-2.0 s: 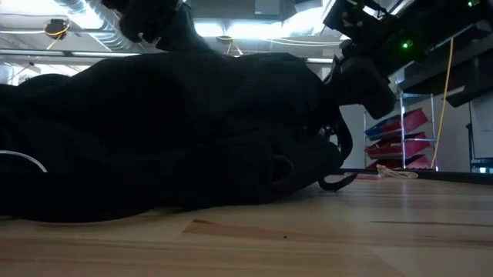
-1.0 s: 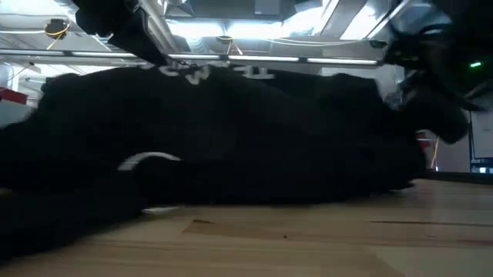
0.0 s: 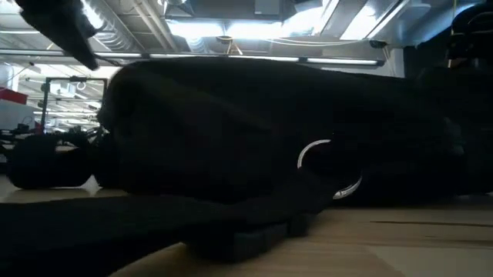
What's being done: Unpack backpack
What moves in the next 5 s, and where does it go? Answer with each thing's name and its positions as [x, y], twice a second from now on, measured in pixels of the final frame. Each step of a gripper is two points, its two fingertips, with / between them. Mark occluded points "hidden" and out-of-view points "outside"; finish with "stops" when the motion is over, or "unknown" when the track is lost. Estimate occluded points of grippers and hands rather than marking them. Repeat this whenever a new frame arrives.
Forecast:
black backpack: [300, 131] [289, 132] [278, 134] [264, 134] [240, 129] [227, 129] [226, 129] [221, 129] [217, 129] [216, 134] [217, 139]
robot's left gripper: [97, 70]/[97, 70] outside [33, 147]/[29, 145] [100, 123]/[98, 120] [131, 110]/[130, 107] [154, 126]/[154, 125] [153, 106]/[150, 105] [136, 48]/[129, 48] [123, 53]/[96, 45] [116, 47]/[78, 33] [107, 44]/[90, 21]
robot's right gripper: [475, 131]/[476, 131] [465, 128]/[466, 128] [449, 126]/[450, 126] [416, 128]/[416, 128] [340, 117]/[341, 117] [308, 133]/[308, 133] [314, 139]/[314, 139] [309, 134]/[309, 134] [308, 132]/[308, 133] [327, 125]/[330, 126] [374, 96]/[373, 107]

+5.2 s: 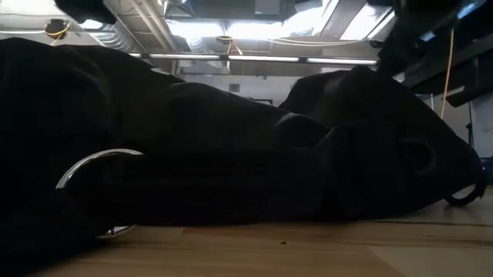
robot's left gripper: [116, 24]/outside [149, 12]/outside outside [189, 9]/outside [216, 21]/outside [232, 47]/outside [250, 84]/[225, 24] [214, 99]/outside [249, 177]/outside [224, 193]/[33, 106] [208, 227]/[141, 222]
robot's right gripper: [381, 64]/[373, 88] outside/[327, 23] [332, 23]/[323, 85] [339, 27]/[328, 83] [320, 42]/[317, 74] [297, 24]/[306, 44] [293, 20]/[303, 45] [293, 20]/[303, 46] stops

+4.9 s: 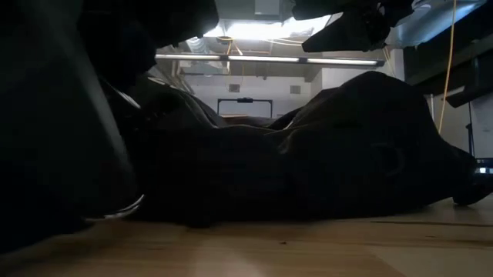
black backpack: [216, 145] [212, 140] [216, 106] [204, 77] [204, 78] [199, 84] [186, 91] [181, 94] stops
robot's left gripper: [211, 226]/[136, 219] [183, 207]/[162, 202] outside outside outside outside outside [227, 13]/[227, 12] stops
robot's right gripper: [294, 18]/[303, 49] [294, 18]/[303, 49] outside/[333, 8] outside outside outside [371, 34]/[391, 52] [371, 97]/[399, 99] [365, 114]/[393, 113] [350, 148]/[377, 146] [368, 161]/[396, 159]

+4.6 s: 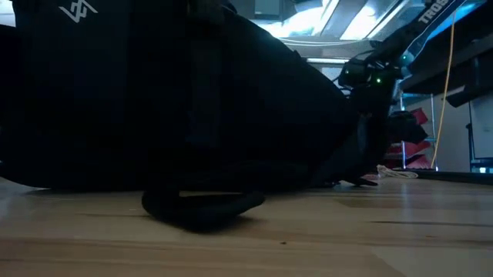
coiled white cable: [397, 172] [397, 172] [397, 172] [397, 172] [396, 172] [386, 160] hidden [290, 21] hidden [250, 8] [261, 24]
robot's right gripper: [354, 149]/[381, 147] [368, 161]/[394, 160] [369, 169]/[390, 169] [374, 169]/[384, 169] [376, 173]/[382, 174] [367, 155]/[367, 155] [324, 75]/[325, 75] outside outside outside [244, 8]/[245, 9]

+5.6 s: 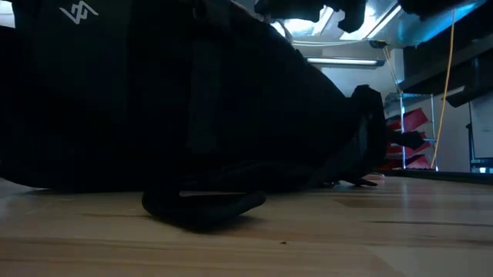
robot's right gripper: [260, 12]/[263, 13] outside/[272, 3] outside [262, 9]/[262, 8] [260, 9]/[260, 9] [246, 41]/[246, 41] [249, 32]/[249, 32] [249, 45]/[249, 45] [273, 47]/[273, 47] [229, 13]/[229, 13] [244, 52]/[244, 52]

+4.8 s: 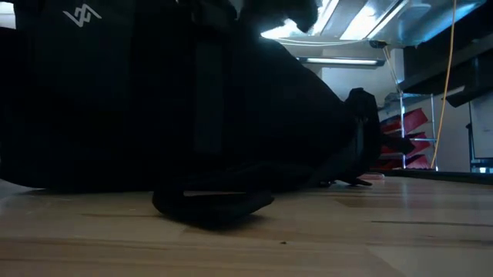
robot's right gripper: [230, 45]/[230, 45] [260, 32]/[260, 32] [231, 47]/[231, 47] [251, 49]/[251, 49] [256, 54]/[256, 54] [328, 27]/[328, 27] [365, 82]/[376, 76] [354, 134]/[372, 134] [357, 146]/[380, 146] [354, 167]/[383, 168] [342, 175]/[371, 179]

